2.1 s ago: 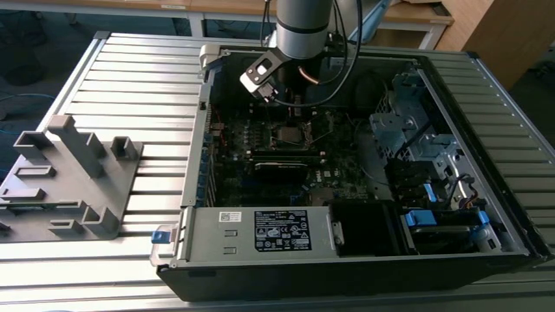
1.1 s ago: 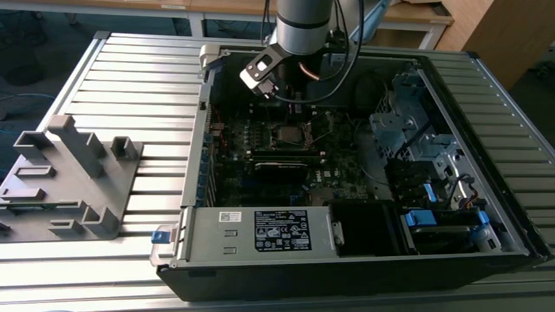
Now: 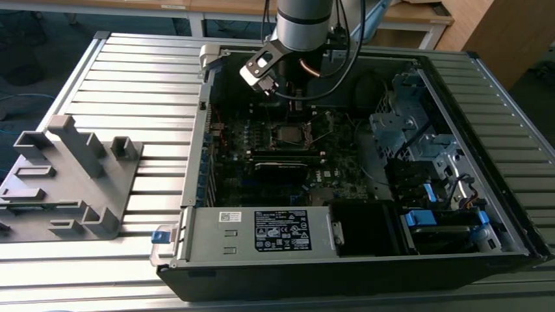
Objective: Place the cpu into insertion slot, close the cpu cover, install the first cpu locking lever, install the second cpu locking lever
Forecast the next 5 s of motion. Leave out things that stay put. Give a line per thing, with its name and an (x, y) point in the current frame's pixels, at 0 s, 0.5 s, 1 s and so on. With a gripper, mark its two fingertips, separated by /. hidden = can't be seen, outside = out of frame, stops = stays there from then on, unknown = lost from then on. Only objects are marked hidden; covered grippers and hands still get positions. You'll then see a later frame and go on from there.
gripper: (295, 122)/(295, 121) (295, 121)/(295, 121) (295, 117)/(295, 116) (295, 116)/(295, 116) (296, 110)/(296, 110) (296, 108)/(296, 108) (296, 108)/(296, 108) (296, 108)/(296, 108) (296, 108)/(296, 108) stops

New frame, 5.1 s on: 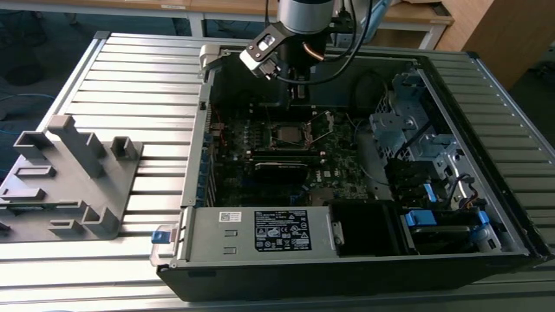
gripper: (296, 113)/(296, 113) (296, 114)/(296, 114) (296, 117)/(296, 117) (296, 117)/(296, 117) (295, 117)/(294, 117) (294, 117)/(294, 117) (296, 118)/(296, 118) (296, 120)/(296, 120) stops

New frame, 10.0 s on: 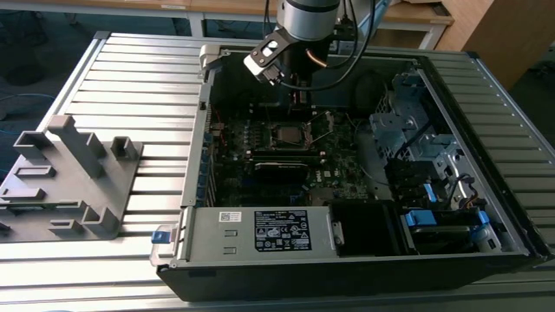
gripper: (297, 116)/(297, 116) (297, 116)/(297, 116) (298, 116)/(298, 116) (298, 116)/(298, 115) (299, 115)/(299, 115) (305, 115)/(305, 115) (308, 115)/(308, 115) (308, 115)/(308, 115) (311, 115)/(311, 114) (316, 115)/(316, 114) (317, 114)/(317, 114)

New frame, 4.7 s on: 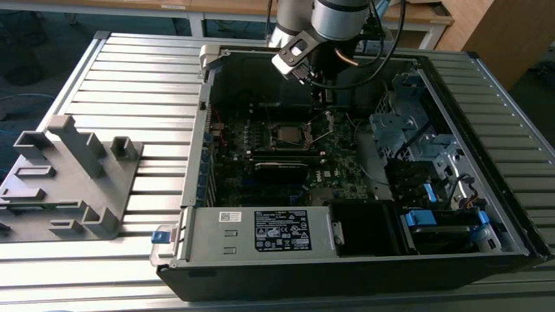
gripper: (316, 114)/(316, 114) (317, 113)/(317, 113) (317, 113)/(317, 113) (320, 113)/(320, 113) (326, 113)/(326, 113) (330, 113)/(330, 113) (336, 113)/(336, 112) (341, 112)/(341, 112) stops

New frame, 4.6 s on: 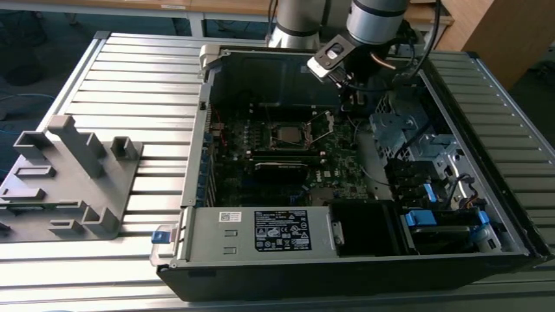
metal CPU socket cover: (321, 127) (321, 127) (321, 127) (321, 127) (321, 127) (321, 127) (319, 126) (315, 125) (312, 124) (308, 123) (300, 127)
gripper: (341, 114)/(341, 114) (341, 116)/(341, 116) (341, 118)/(341, 117) (341, 120)/(341, 119) (341, 120)/(341, 120) (340, 120)/(340, 120) (338, 120)/(338, 120) (332, 121)/(332, 120) (326, 121)/(326, 121) (318, 121)/(318, 121) (311, 121)/(311, 121)

